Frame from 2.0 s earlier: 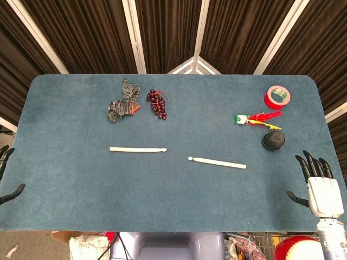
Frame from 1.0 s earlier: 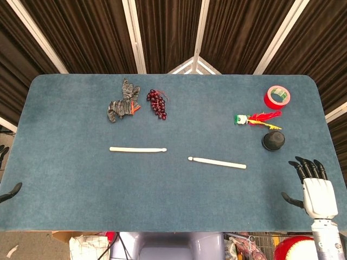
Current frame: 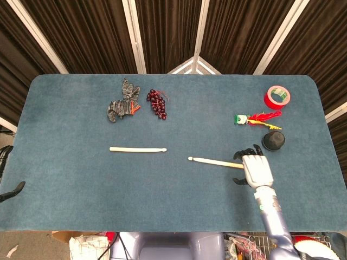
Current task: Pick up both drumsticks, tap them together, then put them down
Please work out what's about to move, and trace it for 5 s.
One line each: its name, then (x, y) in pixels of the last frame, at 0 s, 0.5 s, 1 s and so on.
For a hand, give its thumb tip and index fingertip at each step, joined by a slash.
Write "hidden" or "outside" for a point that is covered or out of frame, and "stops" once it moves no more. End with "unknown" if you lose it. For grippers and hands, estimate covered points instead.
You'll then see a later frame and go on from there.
right robot hand: (234, 179)/(234, 158) (224, 172)/(225, 156) (222, 168)/(222, 158) (223, 165)/(223, 157) (226, 166)/(226, 160) (224, 166)/(224, 160) (224, 166)/(224, 160) (224, 166)/(224, 160) (223, 166)/(223, 160) (222, 166)/(221, 160) (220, 165)/(220, 159)

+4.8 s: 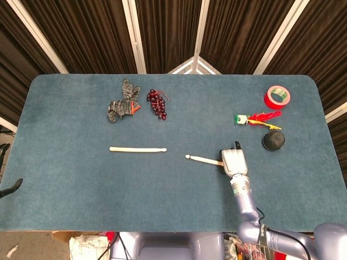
wooden drumstick: (214, 162) (211, 159) (209, 157) (208, 154) (212, 151) (214, 148) (213, 146) (217, 146) (221, 145) (223, 145) (226, 145)
left robot hand: (22, 179)/(10, 144) (22, 179)/(10, 144) (23, 179)/(11, 144) (24, 178)/(13, 143) (34, 173)/(26, 139) (60, 165)/(59, 136) (90, 162)/(93, 139) (102, 156)/(104, 138) (112, 155)/(114, 141) (120, 154)/(122, 145) (120, 154)/(123, 146)
right robot hand: (221, 166)/(221, 160) (219, 164)/(219, 158) (217, 163)/(217, 156) (217, 160)/(218, 154) (221, 157)/(222, 151) (224, 155)/(225, 148) (224, 152)/(225, 146) (227, 152)/(228, 146) (230, 152)/(232, 146) (233, 152)/(234, 145) (235, 152)/(236, 145)

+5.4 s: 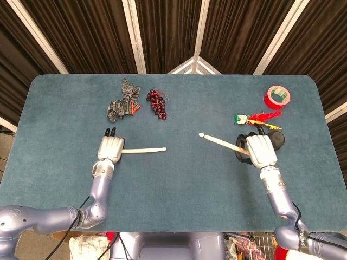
wooden drumstick: (138, 151) (138, 151) (138, 151) (139, 151) (137, 150) (135, 148) (134, 146) (135, 142) (131, 134) (143, 136) (157, 136)
wooden drumstick: (227, 145) (227, 145) (227, 145) (228, 146) (228, 146) (227, 145) (227, 145) (229, 143) (236, 138) (224, 136) (210, 129)
left robot hand: (121, 153)/(123, 147) (122, 154)/(124, 148) (122, 155)/(125, 149) (124, 155)/(126, 149) (123, 154)/(125, 148) (121, 153)/(124, 147) (121, 151)/(123, 145) (120, 148)/(122, 142) (114, 141)/(115, 135) (127, 141)/(128, 135) (143, 141)/(144, 135)
right robot hand: (236, 152)/(238, 145) (236, 152)/(238, 145) (236, 152)/(238, 145) (236, 153)/(238, 146) (237, 153)/(238, 146) (236, 152)/(238, 145) (235, 151)/(237, 145) (237, 150)/(239, 143) (244, 146)/(246, 139) (233, 144)/(235, 137) (219, 138)/(221, 132)

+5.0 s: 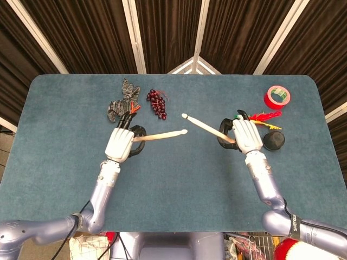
wooden drumstick: (157, 136) (162, 132) (170, 134) (174, 136) (173, 135) (171, 134) (167, 133) (144, 133) (104, 140) (101, 148) (112, 156)
wooden drumstick: (210, 129) (201, 130) (198, 131) (196, 132) (194, 134) (195, 134) (203, 131) (218, 137) (231, 153) (234, 159) (233, 161)
left robot hand: (143, 141)/(144, 135) (150, 139)/(150, 132) (158, 140)/(158, 134) (163, 140)/(164, 134) (163, 139)/(163, 133) (161, 138)/(162, 132) (156, 138)/(157, 132) (129, 136)/(130, 130) (88, 144)/(89, 138) (86, 152)/(87, 146) (97, 158)/(99, 153)
right robot hand: (219, 138)/(221, 132) (211, 139)/(213, 133) (208, 140)/(210, 133) (206, 141)/(208, 135) (205, 143)/(208, 136) (206, 143)/(208, 136) (212, 141)/(215, 134) (228, 145)/(229, 138) (241, 160)/(242, 153) (244, 165)/(244, 159) (242, 166)/(242, 160)

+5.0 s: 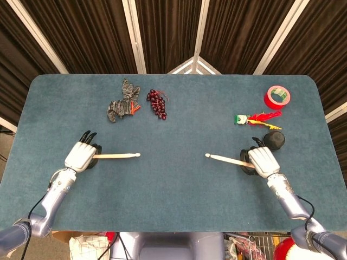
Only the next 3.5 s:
left robot hand: (98, 159)/(100, 153) (95, 158)/(98, 152) (92, 158)/(98, 148) (86, 152)/(94, 133) (74, 145)/(80, 123) (60, 145)/(65, 119) (31, 172)/(24, 142) (21, 188)/(12, 157)
right robot hand: (242, 166)/(242, 160) (241, 169)/(241, 163) (241, 170)/(241, 164) (243, 169)/(243, 163) (247, 172)/(242, 159) (250, 172)/(244, 153) (270, 182)/(270, 156) (286, 192)/(289, 164)

